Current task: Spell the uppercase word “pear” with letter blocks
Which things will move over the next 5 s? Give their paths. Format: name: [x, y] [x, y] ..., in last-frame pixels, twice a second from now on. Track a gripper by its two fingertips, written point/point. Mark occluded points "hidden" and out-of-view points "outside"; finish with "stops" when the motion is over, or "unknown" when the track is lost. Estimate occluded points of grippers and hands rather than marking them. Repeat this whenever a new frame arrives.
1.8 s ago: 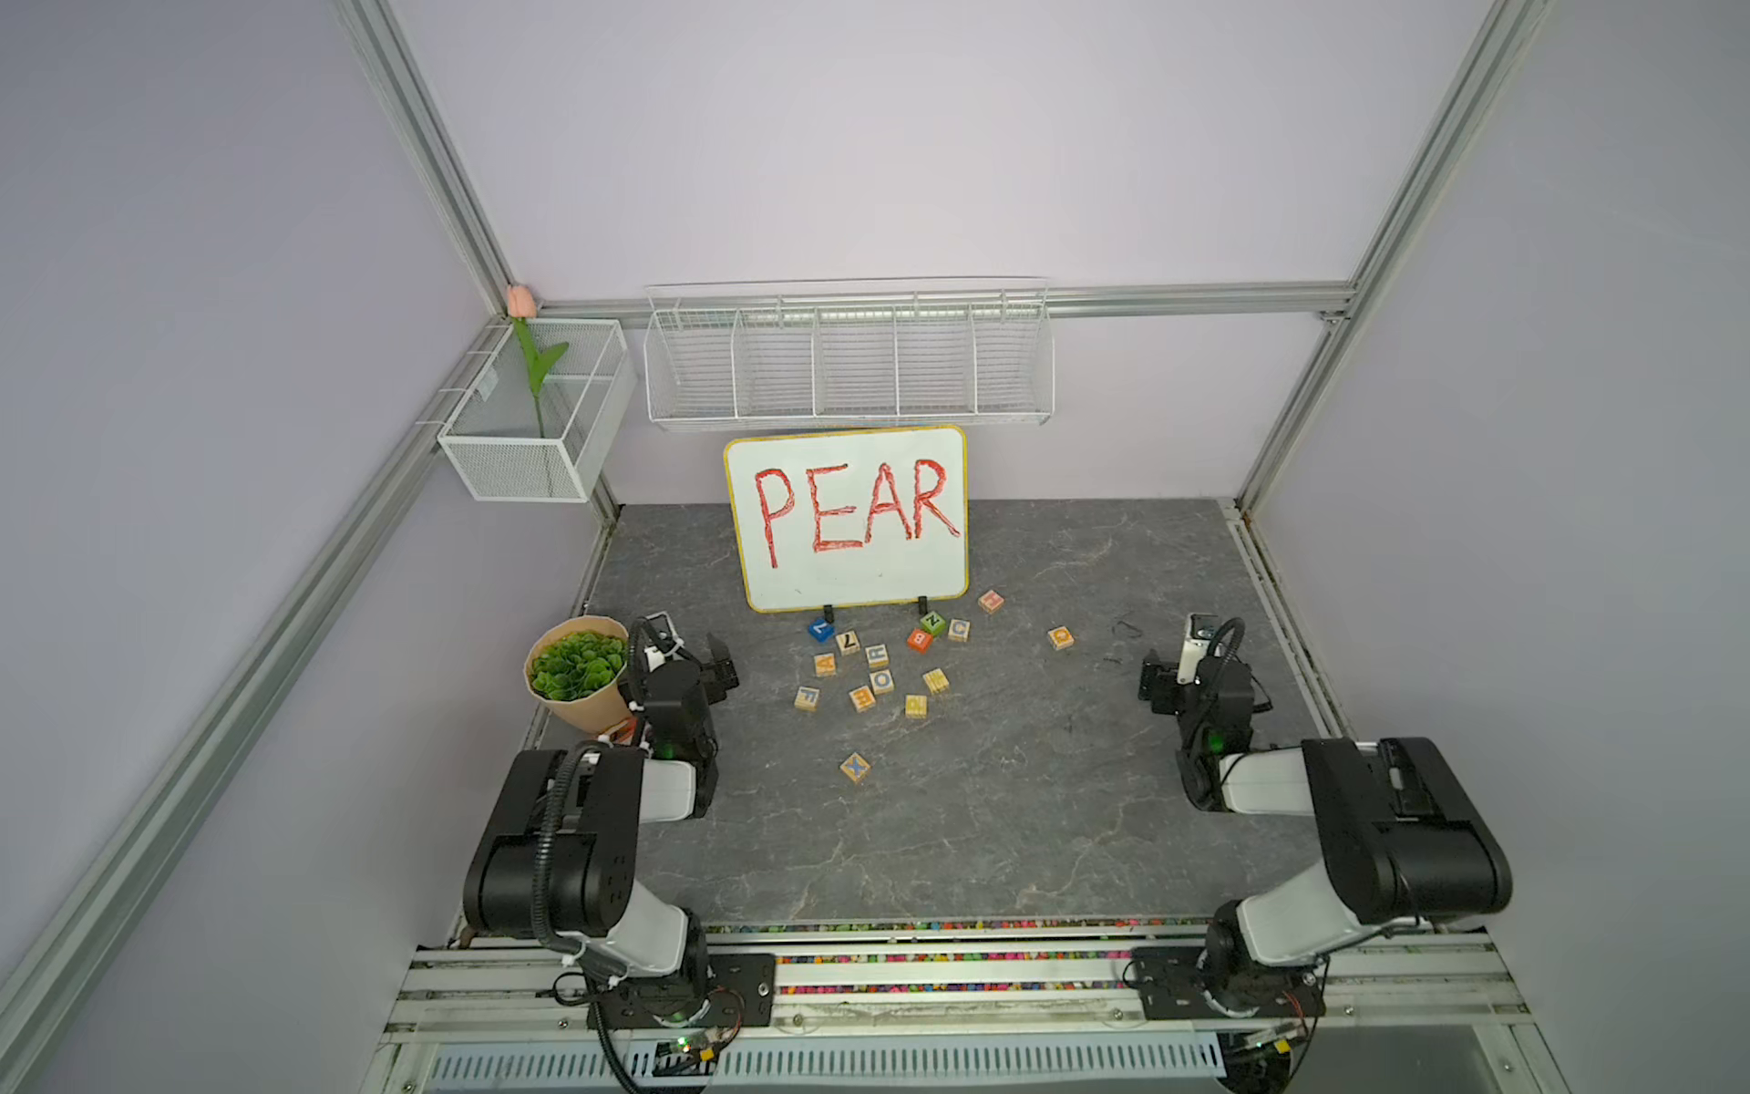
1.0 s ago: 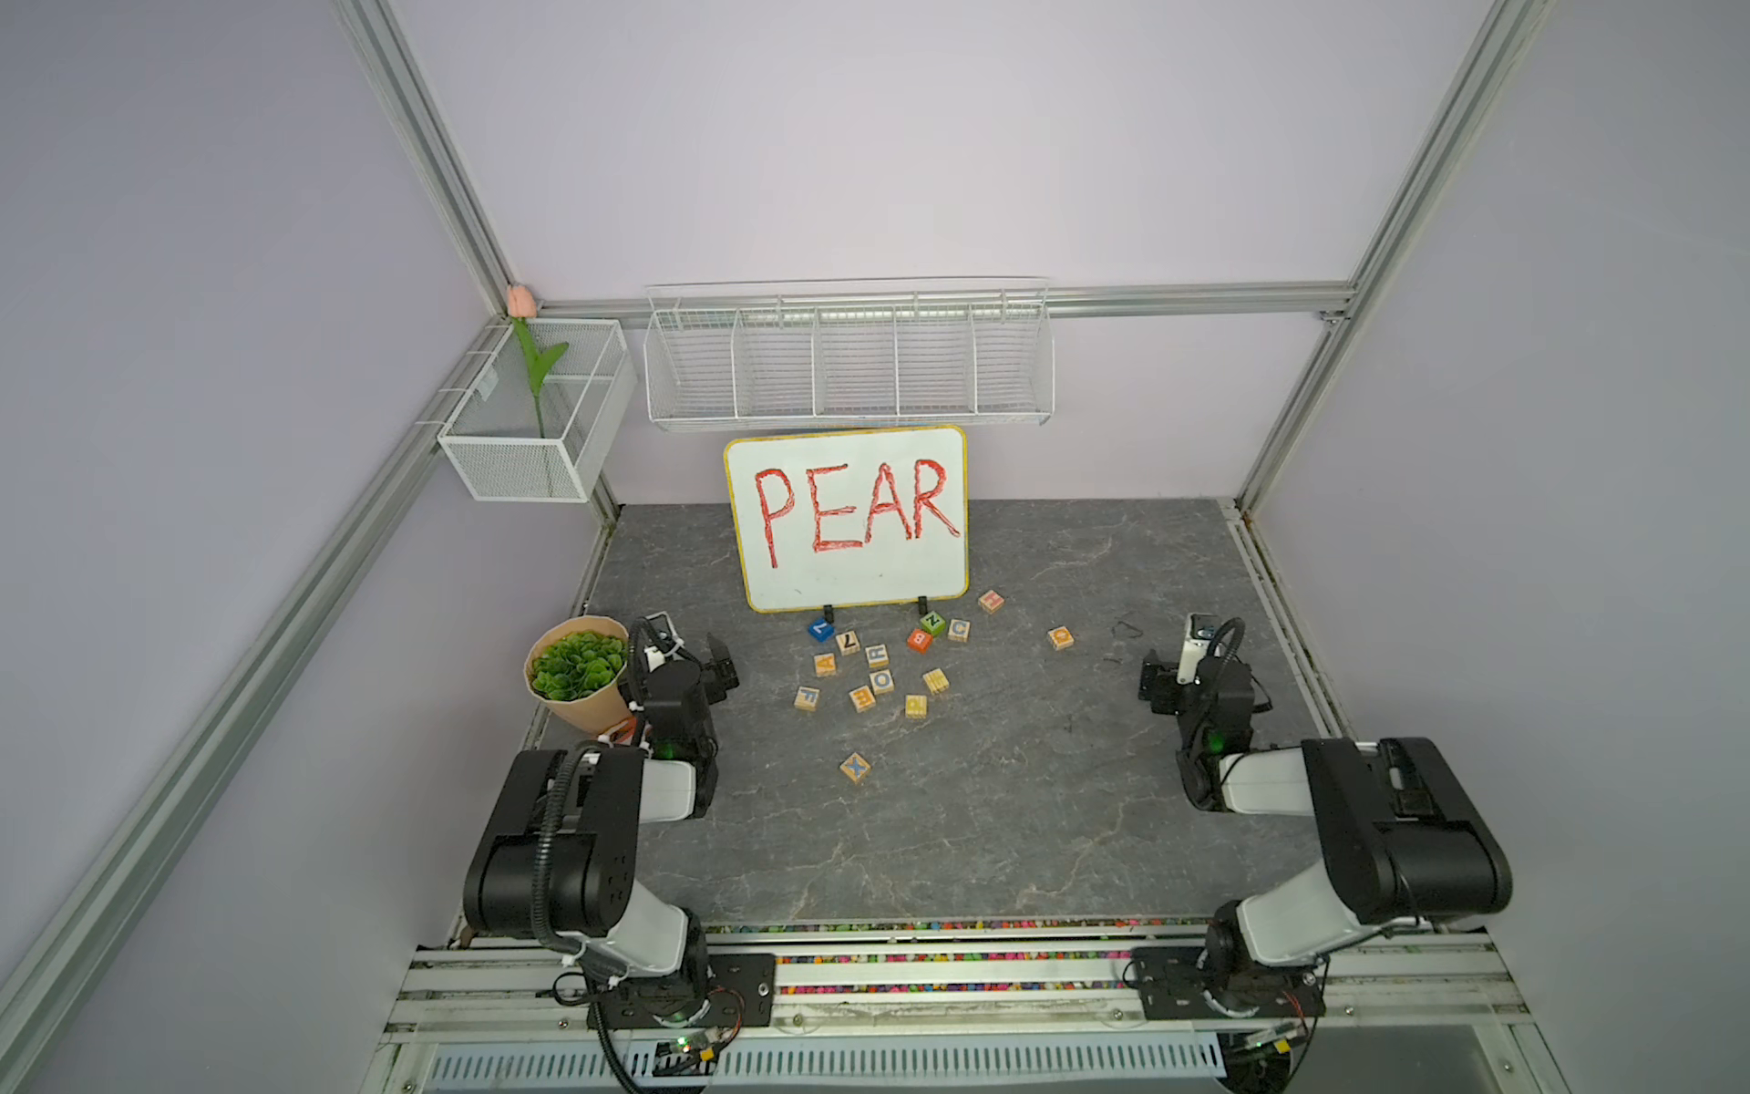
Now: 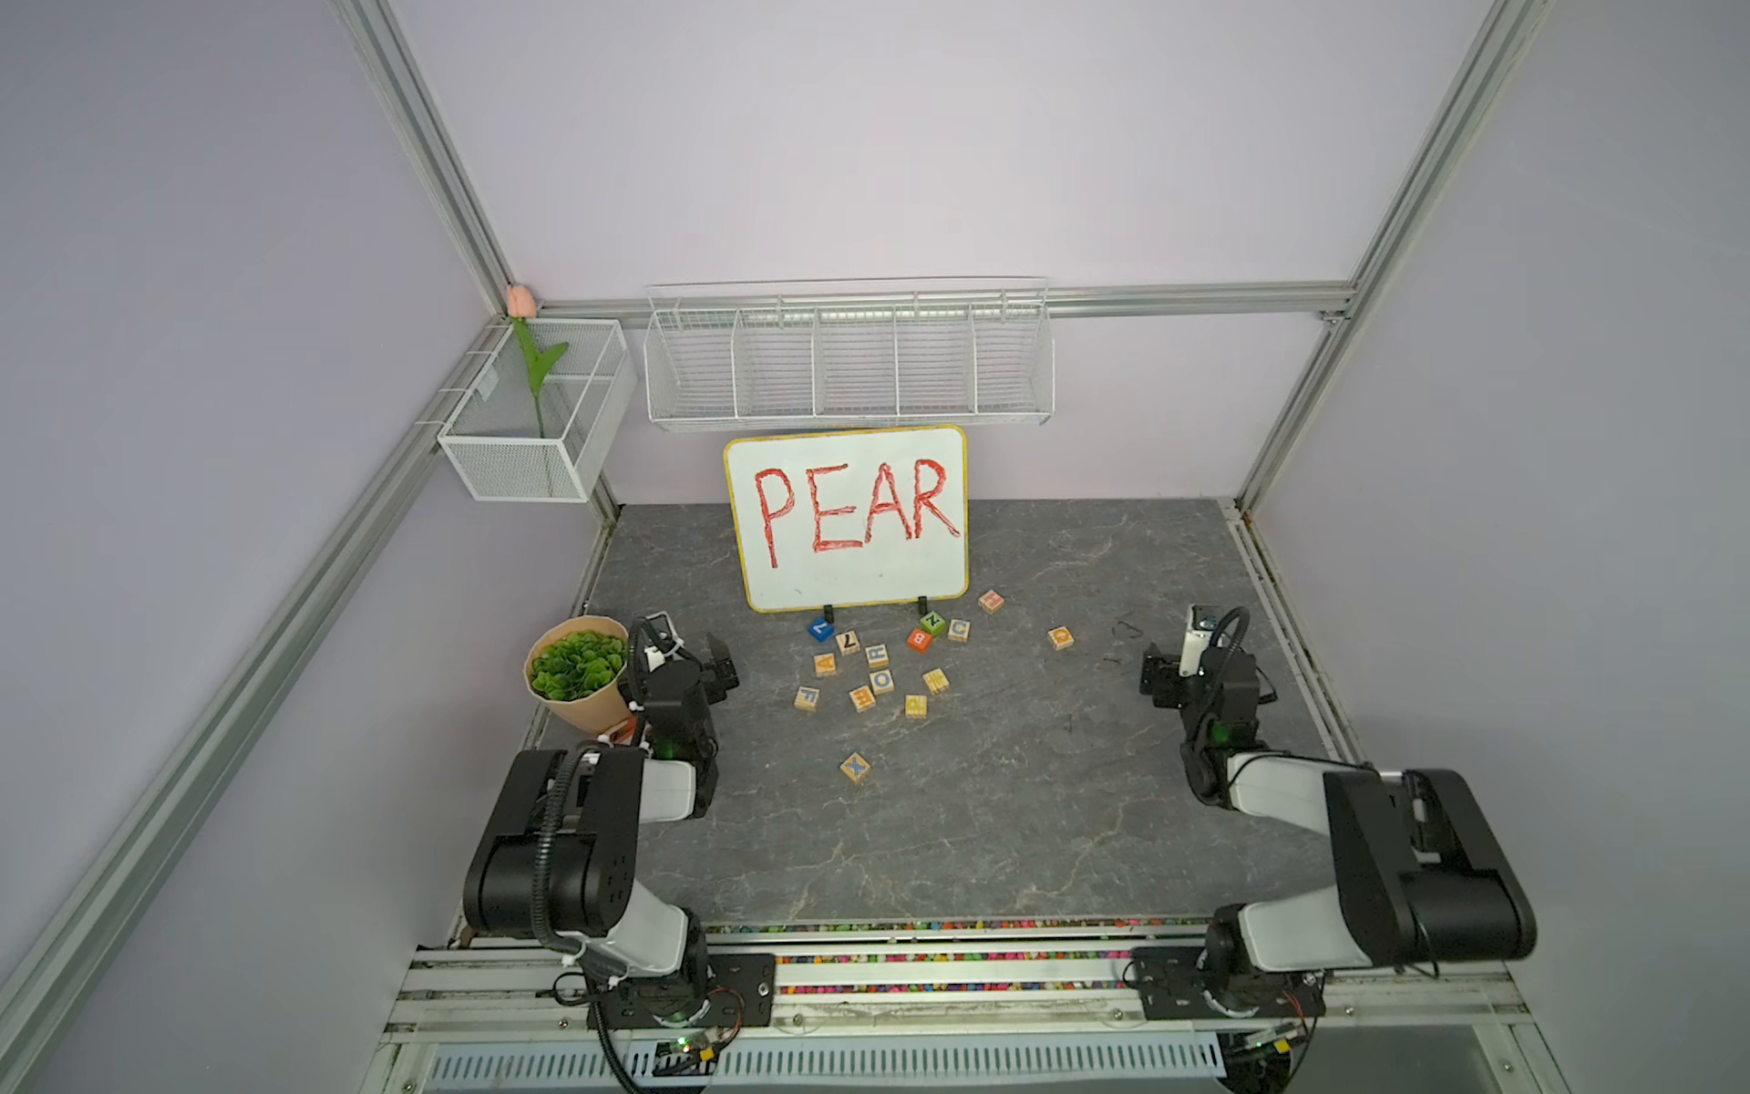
robot's left gripper: [644, 659]/[710, 640] [656, 642]/[724, 629] [795, 608]/[858, 602] [846, 682]/[899, 661] [787, 684]/[847, 659] [778, 717]/[835, 691] [771, 719]/[827, 693] [821, 723]/[872, 703] stops
robot's right gripper: [1160, 642]/[1221, 648] [1127, 611]/[1186, 616] [1037, 664]/[1083, 665] [987, 682]/[1031, 681] [942, 666]/[988, 631] [898, 706]/[927, 656] [898, 710]/[917, 666] [905, 709]/[918, 674] [909, 706]/[917, 687] [919, 700]/[934, 689] [932, 735]/[950, 732]

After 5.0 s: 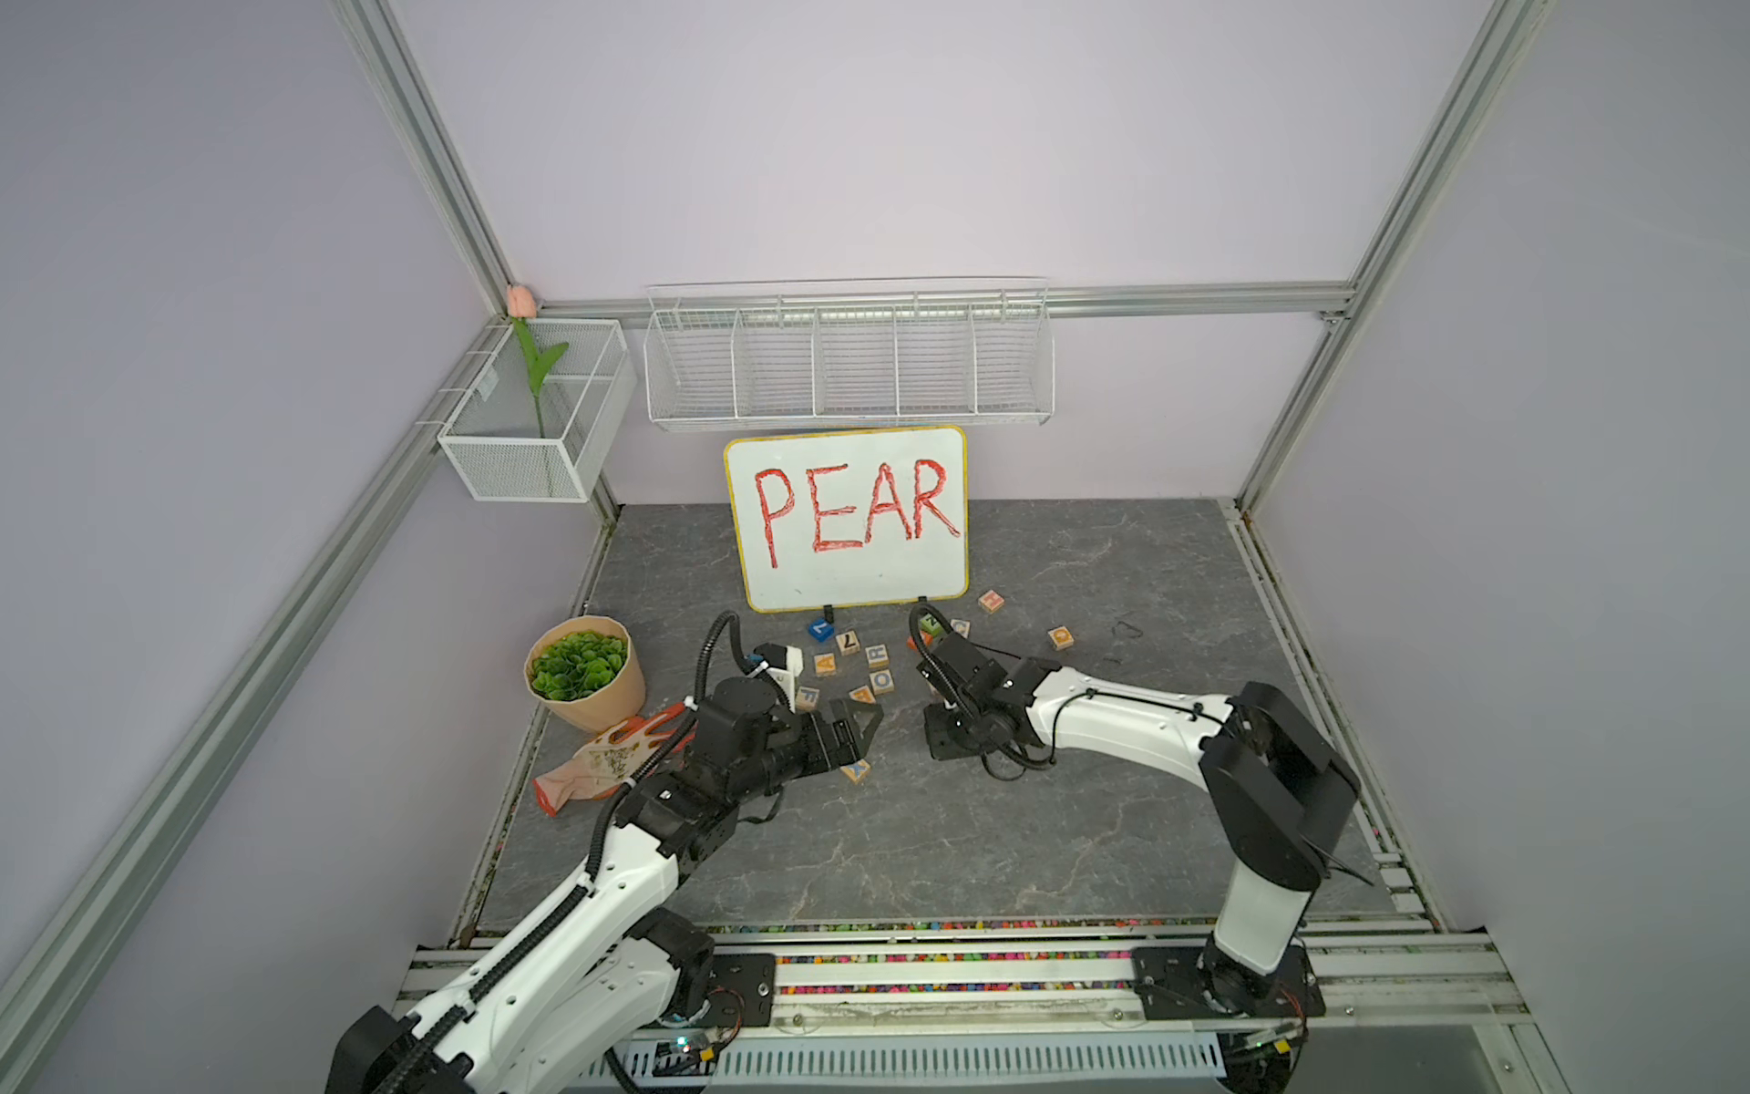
robot's left gripper: [829, 725]/[880, 712] [818, 724]/[869, 714] [816, 730]/[868, 718] [809, 730]/[862, 717] [814, 694]/[870, 682] [790, 670]/[847, 651] [743, 699]/[799, 671] [739, 707]/[795, 680] stops
robot's right gripper: [932, 735]/[950, 732] [929, 737]/[947, 735] [924, 735]/[952, 732] [919, 693]/[963, 684] [940, 621]/[984, 610] [918, 632]/[953, 624] [856, 695]/[887, 683] [836, 714]/[867, 708] [827, 704]/[859, 699] [822, 685]/[856, 678] [826, 673]/[857, 664]

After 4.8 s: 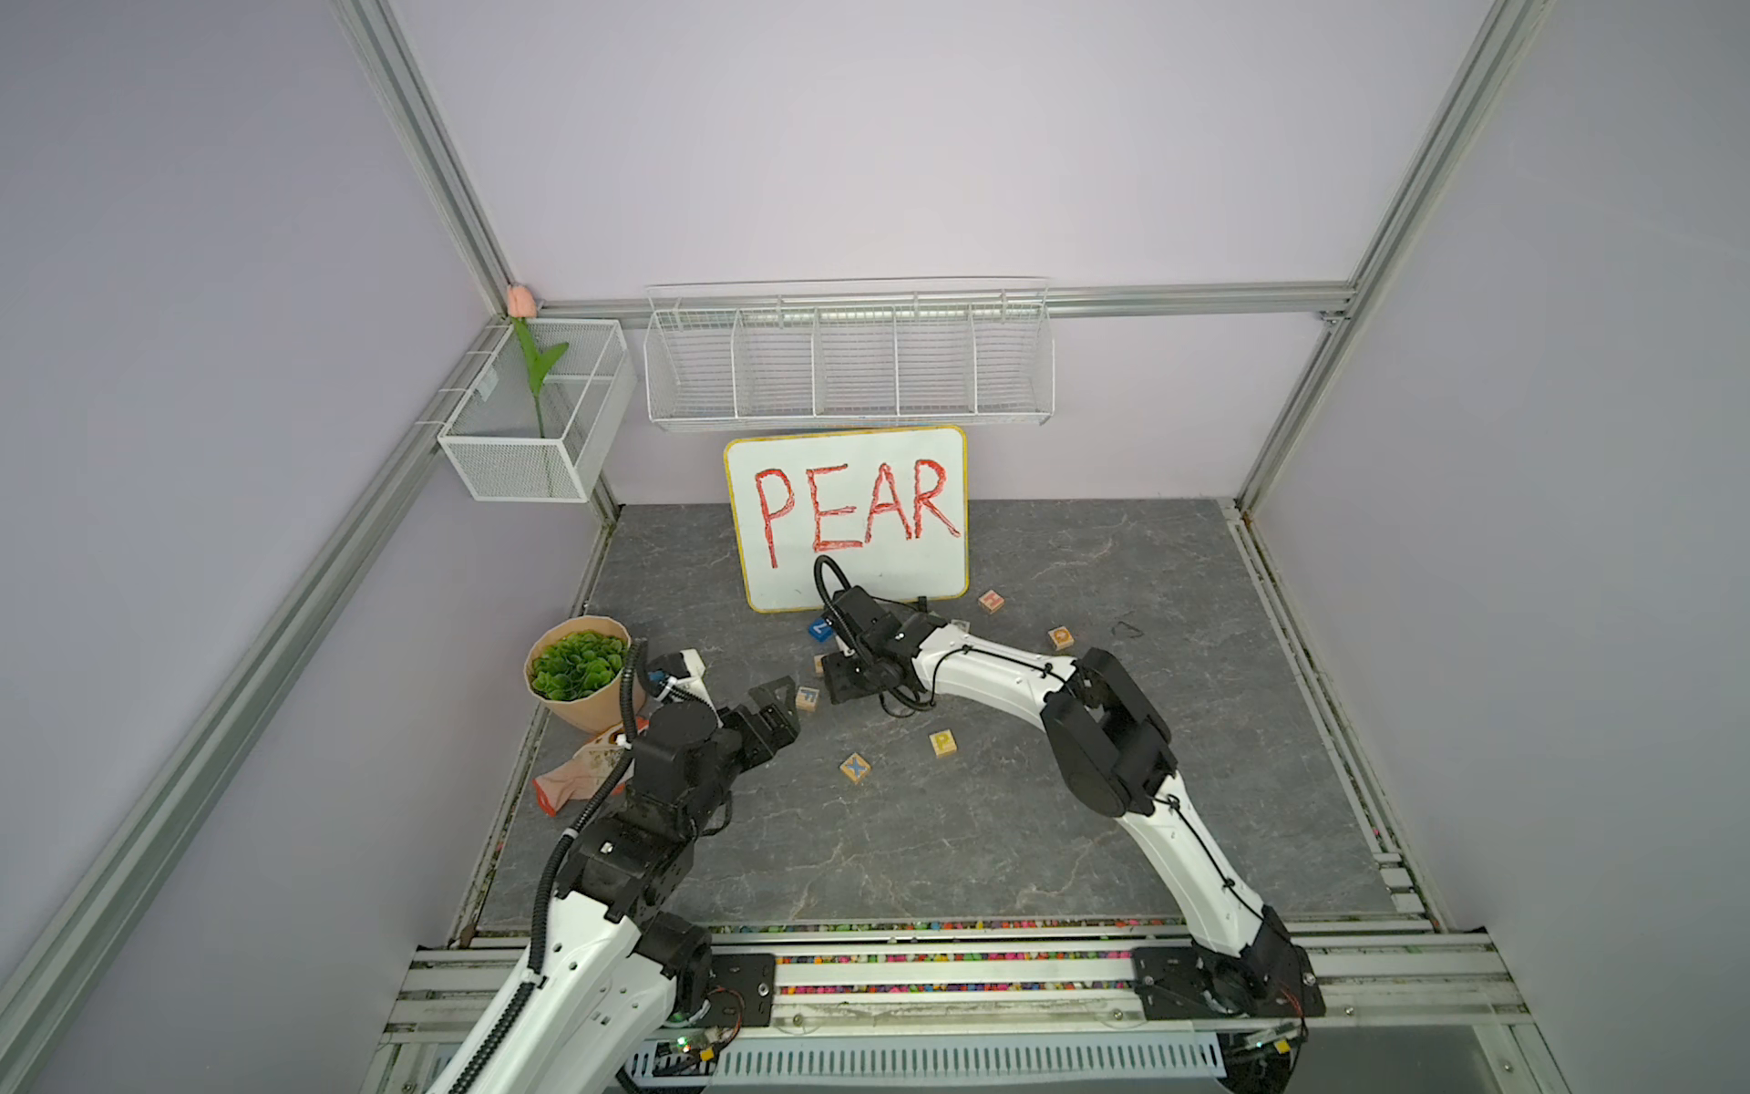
robot's left gripper: [732, 710]/[789, 682] [733, 711]/[790, 683] [734, 711]/[791, 683] [735, 711]/[791, 683] [735, 712]/[792, 684] [744, 709]/[801, 683] [780, 705]/[834, 685] [792, 698]/[844, 678] stops
robot's right gripper: [825, 676]/[858, 668] [828, 670]/[854, 662] [835, 683]/[859, 671] [833, 683]/[864, 668] [839, 676]/[856, 668] [869, 683]/[884, 672] [967, 723]/[981, 711] [982, 756]/[995, 743] [979, 760]/[1000, 740] [994, 757]/[1015, 744] [990, 755]/[1018, 740]

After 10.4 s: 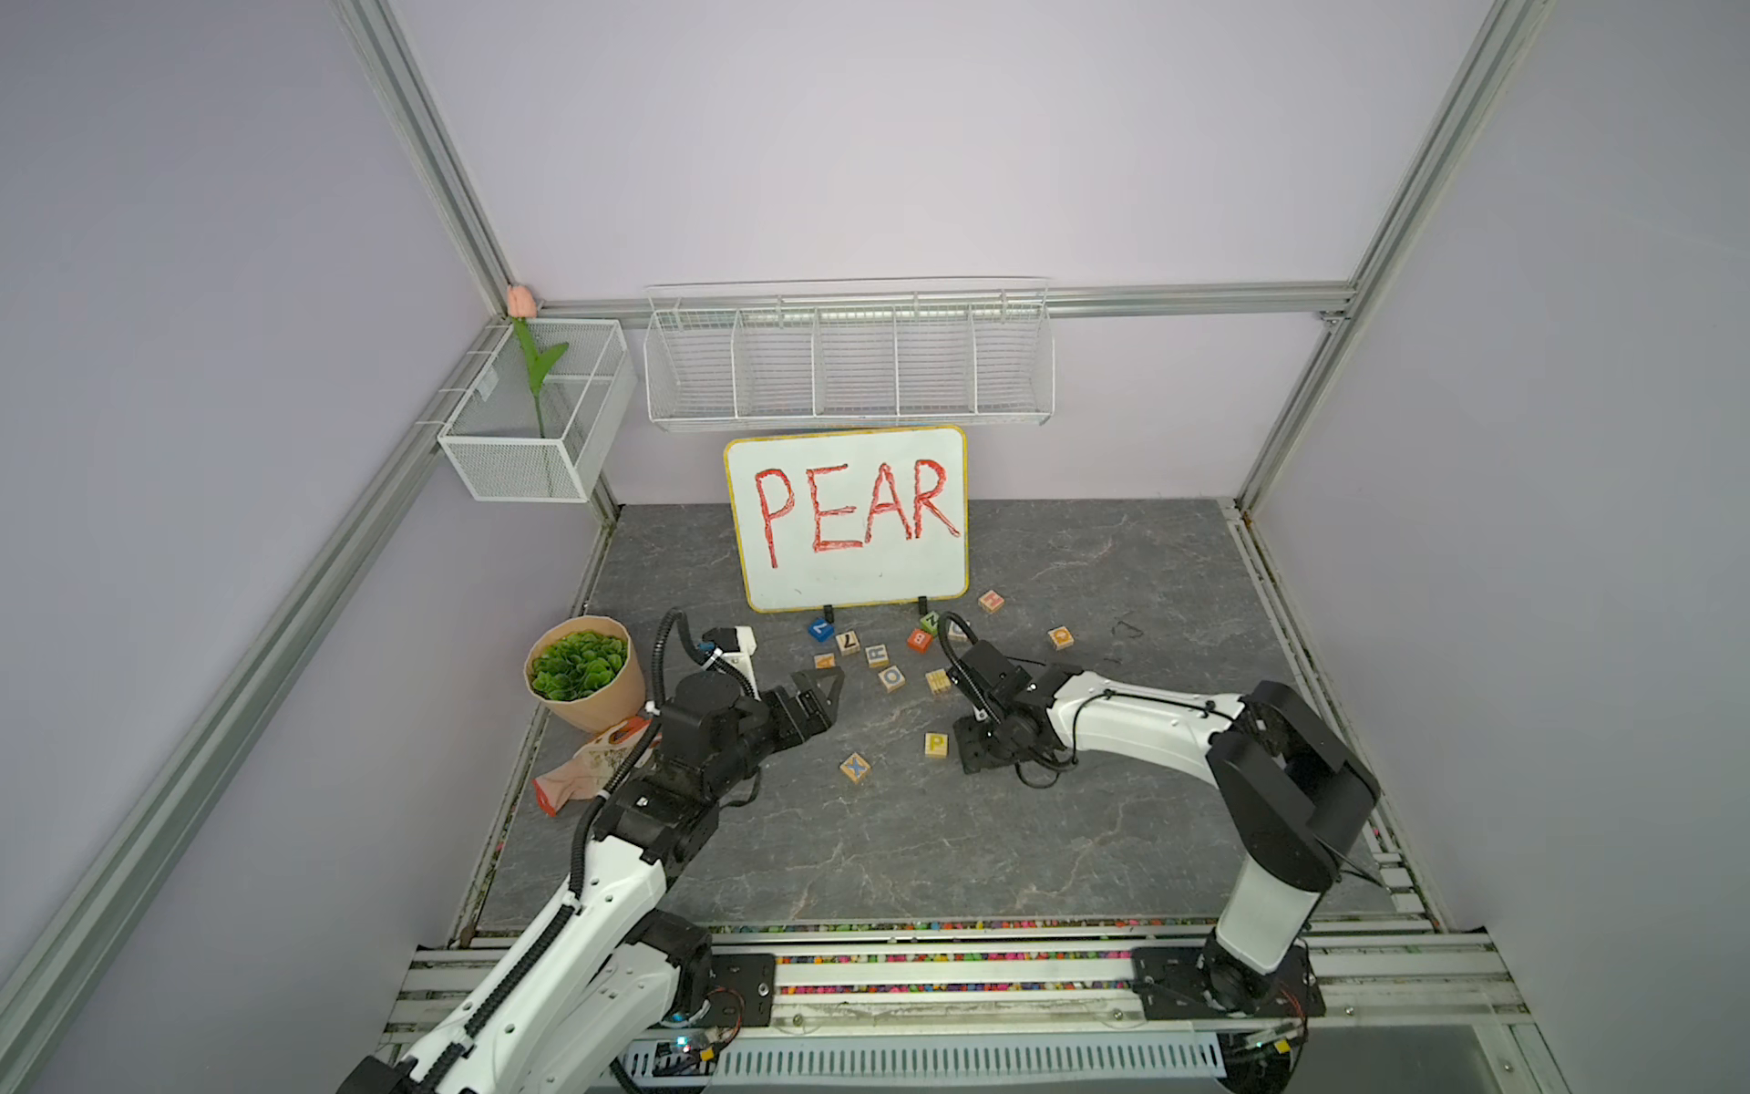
robot's left gripper: [788, 692]/[840, 673] [787, 690]/[838, 672] [787, 692]/[839, 673] [787, 692]/[838, 673] [788, 694]/[839, 674] [788, 693]/[839, 674] [786, 692]/[836, 673] [786, 692]/[836, 673] [786, 692]/[836, 673] [781, 697]/[834, 675] [720, 698]/[782, 667]
robot's right gripper: [960, 749]/[996, 742] [954, 751]/[990, 744] [952, 741]/[992, 732] [952, 728]/[992, 716] [983, 752]/[1021, 740] [992, 731]/[1032, 719] [988, 723]/[1027, 711] [976, 736]/[1014, 723] [977, 736]/[1015, 722] [953, 649]/[998, 639] [828, 628]/[864, 618]

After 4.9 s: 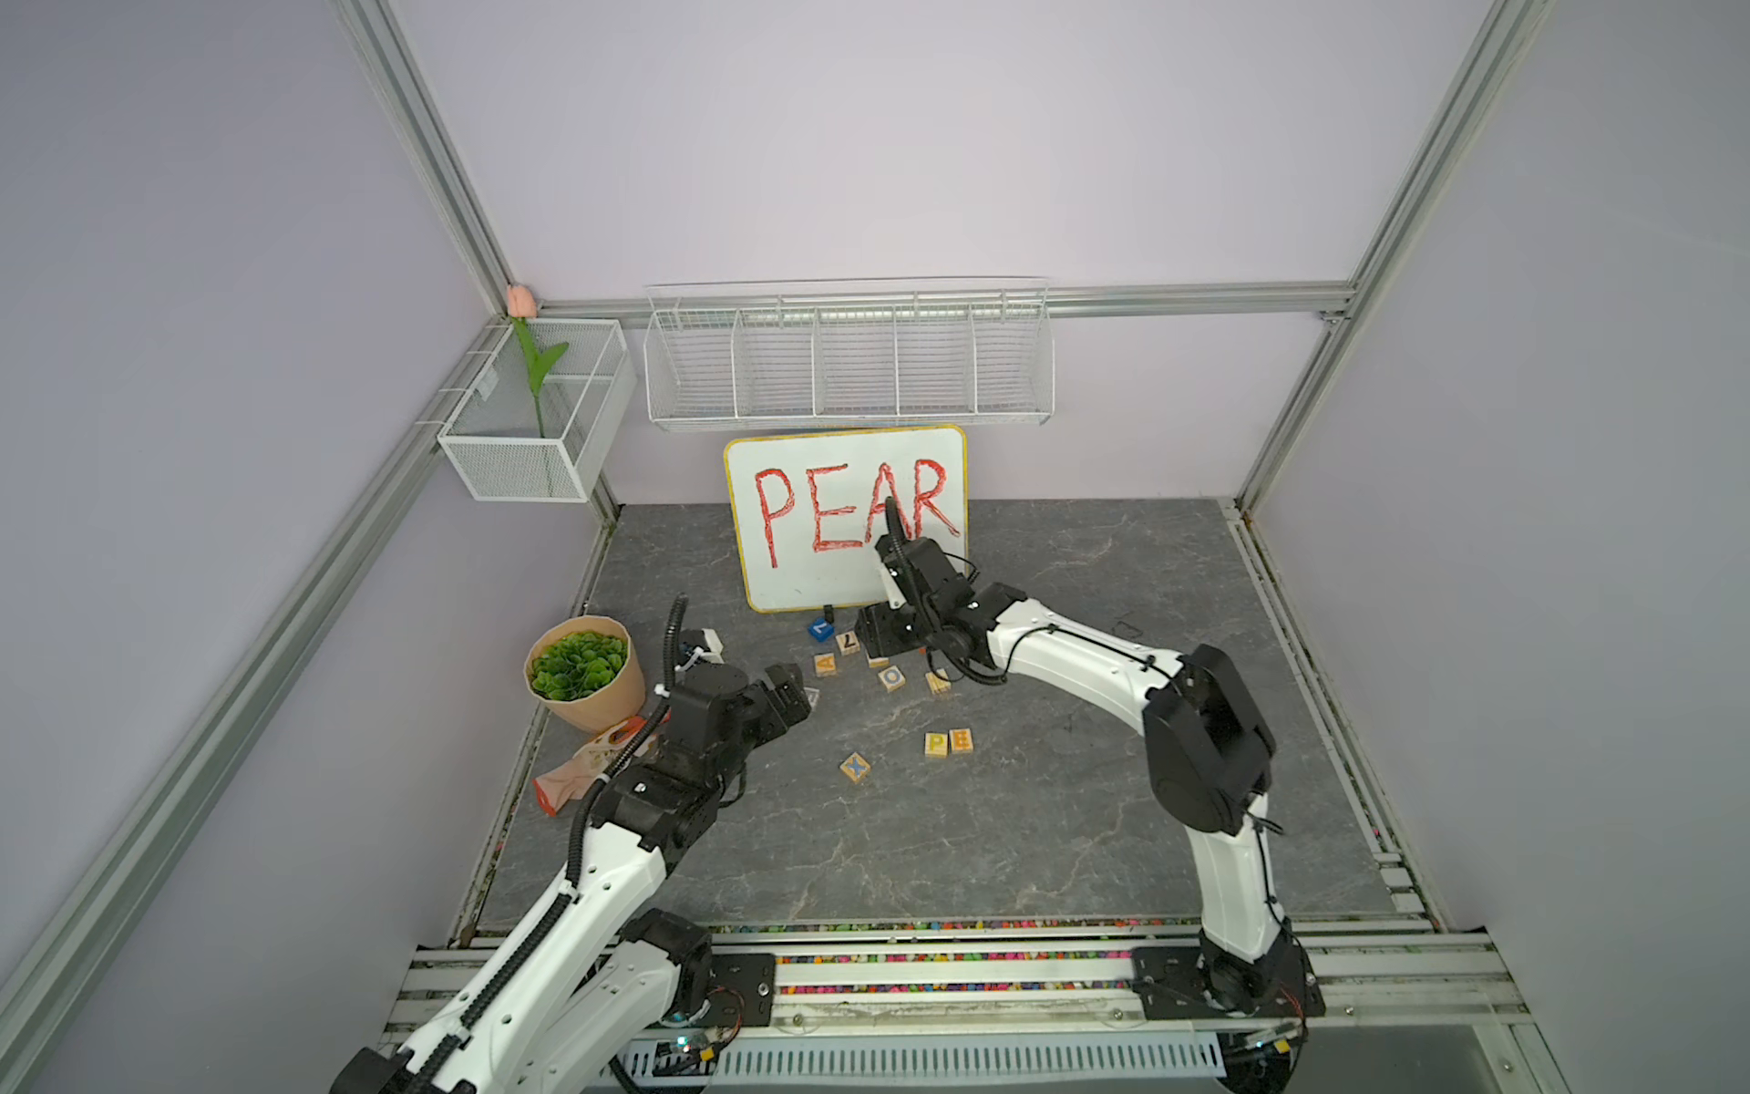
robot's left gripper: [736, 700]/[797, 670] [707, 696]/[772, 666] [703, 699]/[768, 670] [702, 701]/[768, 672] [702, 701]/[768, 672] [703, 703]/[769, 674] [753, 692]/[815, 673] [836, 672]/[895, 670] [822, 665]/[881, 661] stops
robot's right gripper: [857, 623]/[895, 613] [804, 662]/[836, 652] [800, 662]/[831, 653] [806, 664]/[838, 654] [809, 664]/[834, 655] [818, 665]/[835, 658] [909, 635]/[928, 631] [1005, 716]/[1023, 718] [991, 725]/[1022, 729] [1004, 712]/[1045, 714] [1003, 725]/[1042, 724]

